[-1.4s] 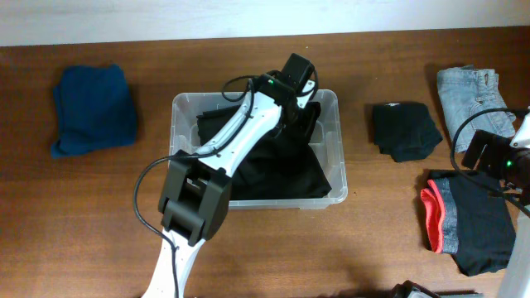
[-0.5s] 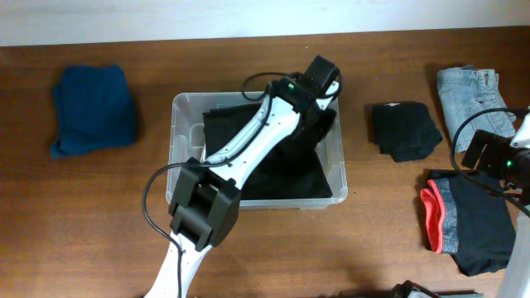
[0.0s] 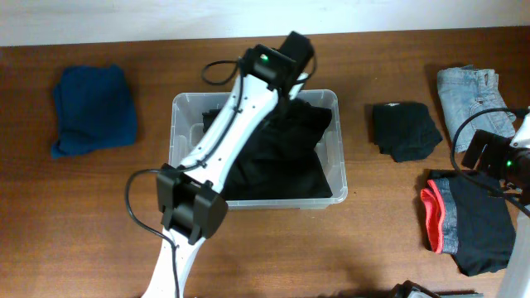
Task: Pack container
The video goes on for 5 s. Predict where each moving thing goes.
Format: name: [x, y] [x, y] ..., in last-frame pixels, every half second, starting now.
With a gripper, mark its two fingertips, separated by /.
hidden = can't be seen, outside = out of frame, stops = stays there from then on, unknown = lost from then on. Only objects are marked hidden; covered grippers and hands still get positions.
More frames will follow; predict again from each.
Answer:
robot's left gripper: [271, 121]/[284, 126] [248, 126]/[249, 126] [257, 131]/[257, 131] [257, 133]/[257, 133] [261, 132]/[261, 132] [266, 124]/[266, 124] [262, 125]/[262, 125] [247, 140]/[247, 140] [269, 165]/[269, 165] [275, 175]/[275, 175] [289, 145]/[289, 145]

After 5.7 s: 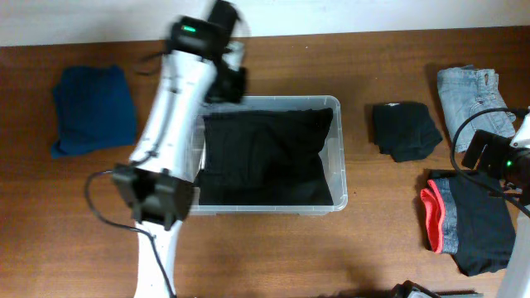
robot's left gripper: [215, 98]/[231, 97] [123, 87]/[154, 79] [101, 96]/[132, 89] [96, 103]/[126, 99] [101, 100]/[131, 99] [100, 104]/[128, 104] [104, 105]/[132, 105] [108, 103]/[136, 103] [113, 101]/[141, 101] [112, 103]/[139, 103] [104, 105]/[130, 105]

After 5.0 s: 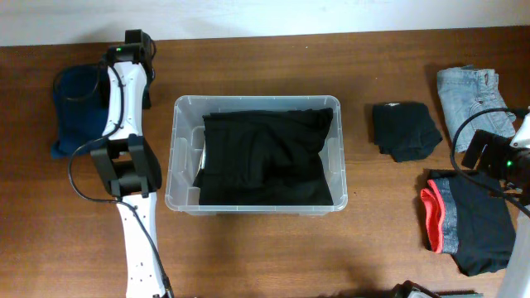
dark blue folded garment: [94, 110] [94, 110] [89, 111] [90, 110] [91, 108] [105, 96] [125, 68] [145, 49] [226, 73] [256, 108] [275, 121]
robot's left gripper: [104, 105]/[130, 105] [99, 105]/[126, 106] [94, 106]/[120, 108] [107, 109]/[112, 110] [110, 108]/[111, 108] [116, 86]/[118, 86] [101, 57]/[104, 56] [115, 40]/[118, 39] [212, 71]/[215, 71] [247, 99]/[250, 99] [262, 114]/[265, 115]

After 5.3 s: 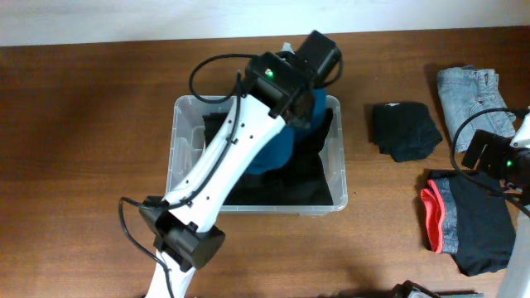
dark blue folded garment: [287, 128] [299, 147] [301, 151] stops
robot's left gripper: [280, 111]/[285, 112] [279, 109]/[297, 113] [296, 117]/[296, 117] [316, 135]/[316, 135] [324, 142]/[324, 142] [307, 123]/[307, 123] [295, 132]/[295, 132] [282, 121]/[282, 121] [284, 127]/[284, 127] [286, 155]/[286, 155] [313, 173]/[313, 173]

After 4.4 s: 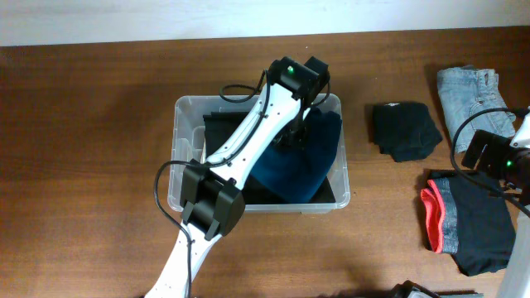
dark blue folded garment: [296, 151] [300, 152] [301, 152] [299, 145] [297, 139] stops
robot's left gripper: [284, 150]/[284, 150] [309, 170]/[309, 170] [324, 172]/[324, 172] [331, 148]/[331, 148] [329, 137]/[329, 137] [320, 114]/[348, 123] [308, 103]/[338, 115] [318, 104]/[349, 119] [315, 96]/[346, 109] [315, 102]/[345, 114] [316, 106]/[329, 111]

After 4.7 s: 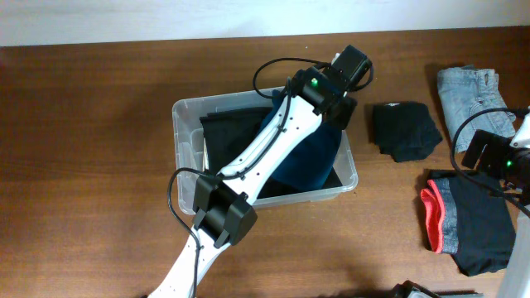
robot's left gripper: [317, 102]/[342, 112] [315, 105]/[325, 109] [302, 100]/[309, 101] [282, 97]/[320, 102] [269, 93]/[311, 101] [272, 109]/[311, 117] [295, 143]/[295, 143] [312, 163]/[312, 163] [330, 178]/[330, 178] [333, 187]/[333, 187] [341, 196]/[341, 196]

